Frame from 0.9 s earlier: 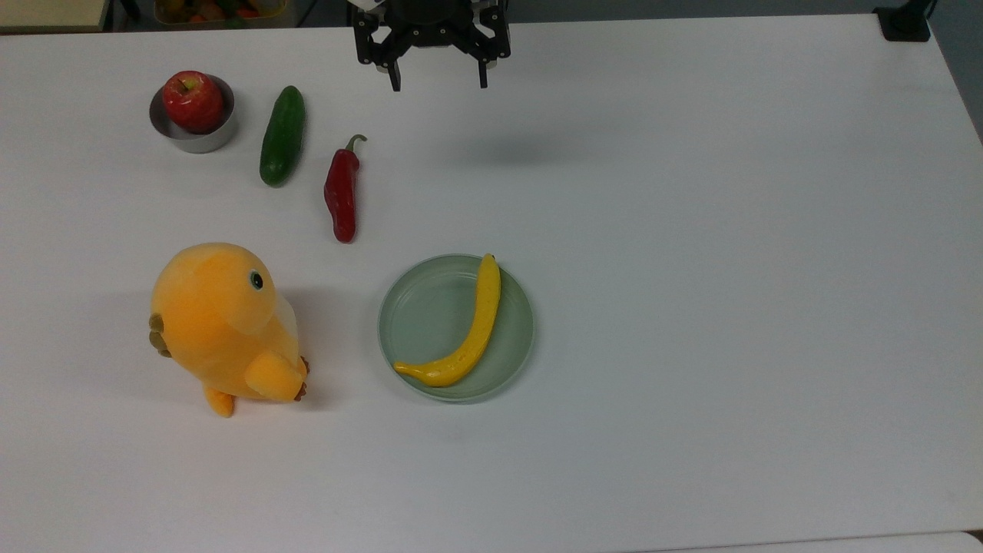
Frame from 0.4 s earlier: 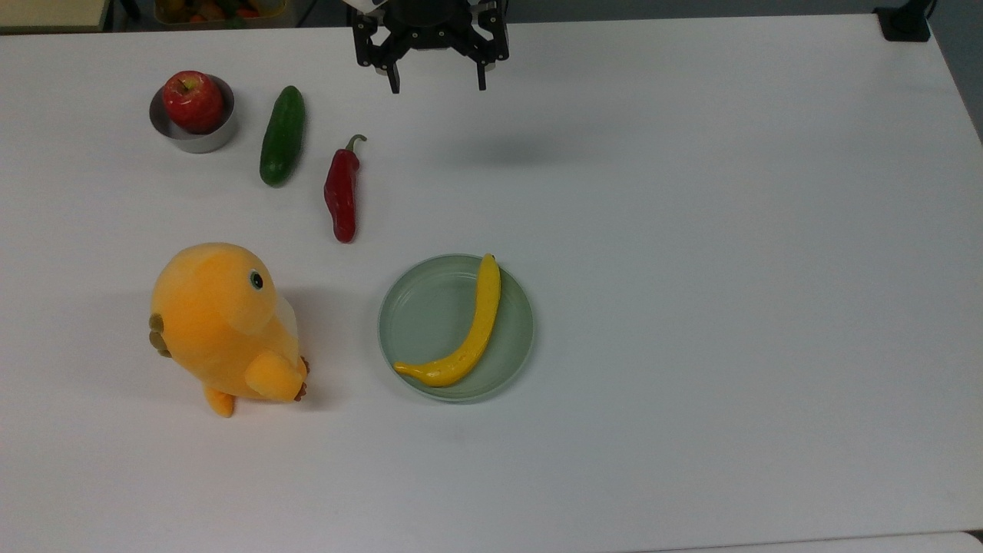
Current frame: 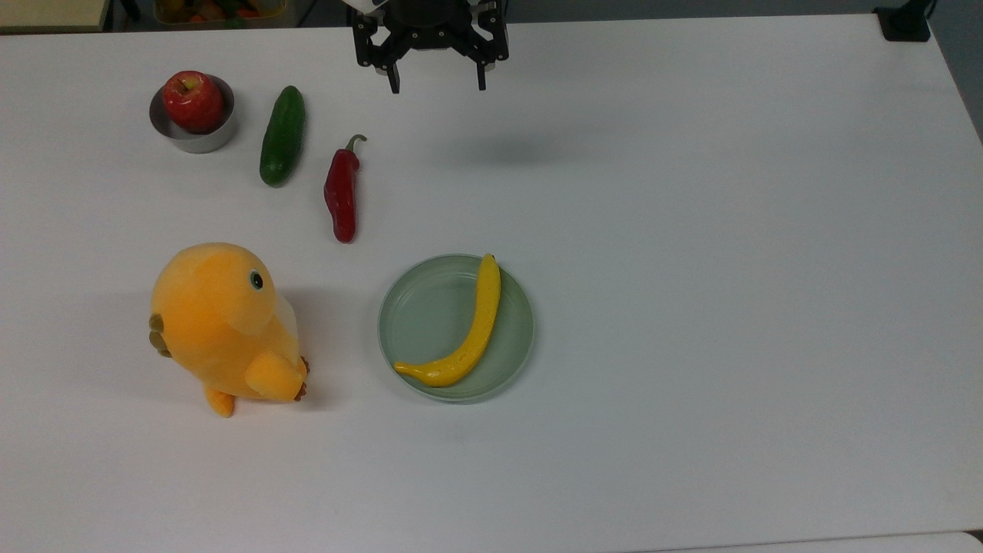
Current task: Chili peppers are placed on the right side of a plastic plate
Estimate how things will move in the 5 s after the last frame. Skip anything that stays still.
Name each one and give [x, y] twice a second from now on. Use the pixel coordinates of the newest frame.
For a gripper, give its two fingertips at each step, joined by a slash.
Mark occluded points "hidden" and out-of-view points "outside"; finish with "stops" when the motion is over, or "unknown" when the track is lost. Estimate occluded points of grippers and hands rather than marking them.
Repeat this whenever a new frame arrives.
gripper: [399, 86]/[478, 83] [394, 87]/[473, 85] [367, 85]/[443, 86] [356, 90]/[430, 93] [313, 119]/[382, 127] [301, 149]/[367, 158] [304, 166]/[369, 174] [310, 188]/[366, 194] [323, 196]/[350, 199] [319, 197]/[347, 200] [311, 193]/[340, 197]

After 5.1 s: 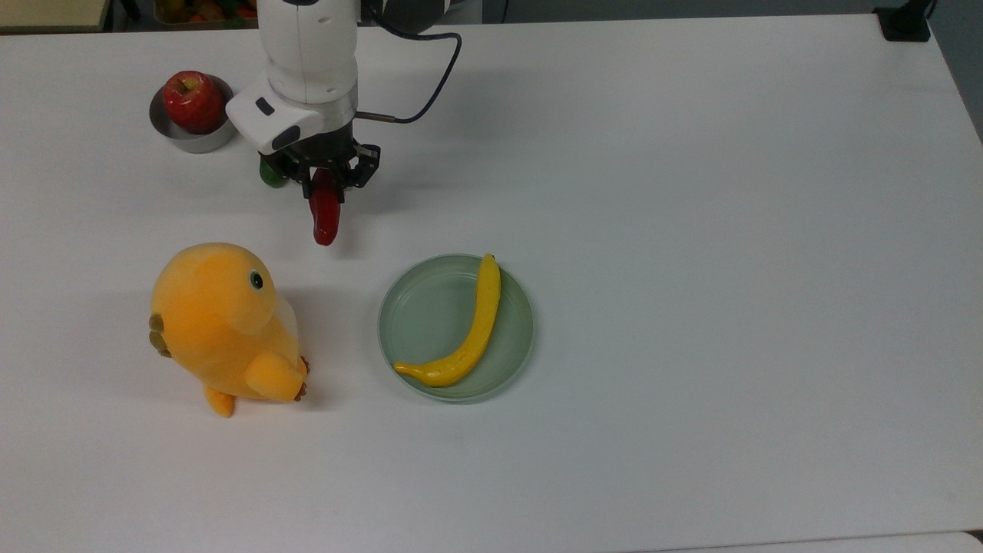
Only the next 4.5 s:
red chili pepper: [324, 192] [347, 200] [353, 213] [347, 254] [344, 281] [343, 298] [348, 323] [364, 352] stops
gripper: [310, 193]/[340, 196] [326, 199]/[356, 202] [337, 214]/[369, 216] [330, 255]/[363, 258] [322, 283]/[355, 286] [326, 301]/[358, 302] [321, 321]/[366, 326] [301, 308]/[375, 317] [289, 207]/[367, 222] [369, 117]/[449, 126]

